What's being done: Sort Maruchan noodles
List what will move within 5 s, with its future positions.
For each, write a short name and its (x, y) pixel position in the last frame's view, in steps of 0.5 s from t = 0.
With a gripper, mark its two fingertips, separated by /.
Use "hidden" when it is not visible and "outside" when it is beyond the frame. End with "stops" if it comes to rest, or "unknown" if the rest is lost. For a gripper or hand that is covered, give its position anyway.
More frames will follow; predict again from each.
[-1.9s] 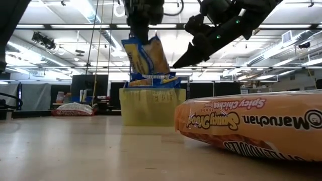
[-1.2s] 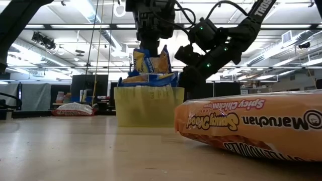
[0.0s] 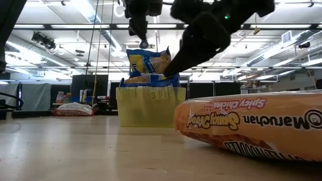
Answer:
yellow translucent plastic bin: (151, 107) (151, 107) (153, 108) (155, 108) (155, 108) (154, 107) (155, 107) stops
blue and yellow noodle packet: (150, 70) (150, 70) (148, 74) (146, 78) (146, 80) (147, 81) (150, 82) (151, 85) (150, 88) stops
blue noodle packet with white label: (151, 89) (151, 90) (151, 90) (154, 90) (154, 90) (153, 90) (154, 90) (159, 91) stops
robot's left gripper: (144, 40)/(144, 33) (129, 46)/(129, 42) (116, 79)/(114, 79) (117, 97)/(116, 98) (119, 79)/(120, 80) (140, 89)/(142, 90) (150, 98)/(150, 98) (148, 82)/(149, 83) (139, 82)/(138, 78) (110, 95)/(108, 93) (122, 96)/(123, 97)
robot's right gripper: (166, 75)/(166, 74) (169, 83)/(169, 83) (167, 79)/(168, 79) (168, 74)/(168, 74) (166, 75)/(166, 75) (166, 76)/(166, 76) (165, 69)/(165, 69) (175, 75)/(175, 75) (162, 75)/(162, 74) (159, 60)/(158, 63) (165, 77)/(164, 75)

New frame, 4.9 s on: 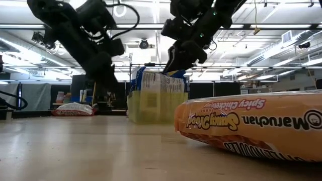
blue and yellow noodle packet: (150, 90) (150, 90) (150, 90) (147, 89) (146, 89) (146, 89) (147, 89) (151, 86) (154, 82) (154, 85) (152, 85)
robot's left gripper: (123, 96)/(124, 96) (119, 68)/(119, 66) (115, 39)/(113, 31) (106, 61)/(104, 58) (109, 97)/(108, 98) (109, 106)/(108, 108) (109, 106)/(108, 108) (110, 105)/(109, 107) (111, 100)/(109, 104) (101, 92)/(98, 95) (92, 87)/(89, 87)
robot's right gripper: (164, 78)/(163, 77) (167, 63)/(167, 62) (154, 87)/(156, 87) (165, 48)/(163, 52) (164, 68)/(162, 69) (166, 74)/(164, 75) (166, 82)/(165, 82) (164, 82)/(164, 82) (167, 72)/(167, 72) (174, 46)/(174, 47) (208, 100)/(206, 100)

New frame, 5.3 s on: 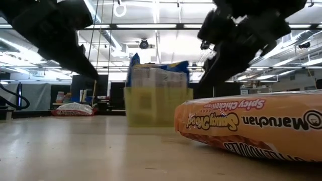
red and white noodle packet: hidden hidden hidden (216, 96) (270, 54) hidden hidden hidden hidden hidden hidden
robot's left gripper: (100, 78)/(98, 75) (105, 44)/(99, 35) (101, 57)/(97, 50) (100, 50)/(95, 42) outside outside outside outside outside (117, 2)/outside (100, 1)/outside
robot's right gripper: (201, 86)/(196, 89) (210, 97)/(209, 92) (208, 118)/(204, 107) (211, 106)/(211, 105) (259, 31)/(259, 32) outside outside outside outside (252, 66)/(250, 63) (259, 88)/(267, 83)

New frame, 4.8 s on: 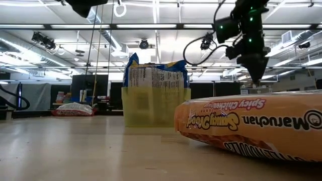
robot's left gripper: (108, 1)/outside outside outside outside outside outside outside outside outside outside outside
robot's right gripper: (257, 82)/(262, 78) (265, 105)/(276, 100) (265, 113)/(271, 110) (233, 89)/(235, 89) (221, 90)/(225, 87) (236, 106)/(242, 102) (236, 111)/(238, 110) (253, 48)/(253, 48) outside outside outside

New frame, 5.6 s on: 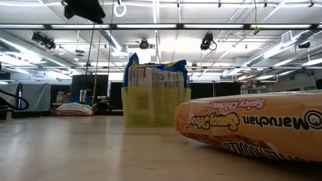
robot's left gripper: (103, 23)/(106, 18) (106, 27)/(109, 23) (87, 13)/(87, 6) (88, 13)/(88, 6) (88, 13)/(88, 6) (88, 12)/(88, 5) (88, 9)/(87, 1) (88, 7)/outside (86, 4)/outside outside outside
robot's right gripper: outside (186, 43)/(189, 46) (149, 82)/(152, 82) (137, 107)/(141, 105) (140, 108)/(147, 108) (147, 110)/(153, 111) (148, 100)/(156, 101) (156, 107)/(163, 108) (153, 106)/(158, 107) (149, 84)/(150, 84) (194, 7)/(194, 7)

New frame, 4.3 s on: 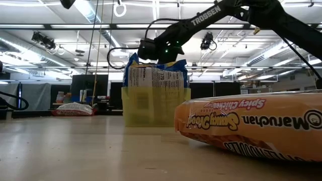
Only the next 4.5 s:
robot's right gripper: (152, 104)/(152, 105) (160, 30)/(161, 30) outside outside outside outside stops

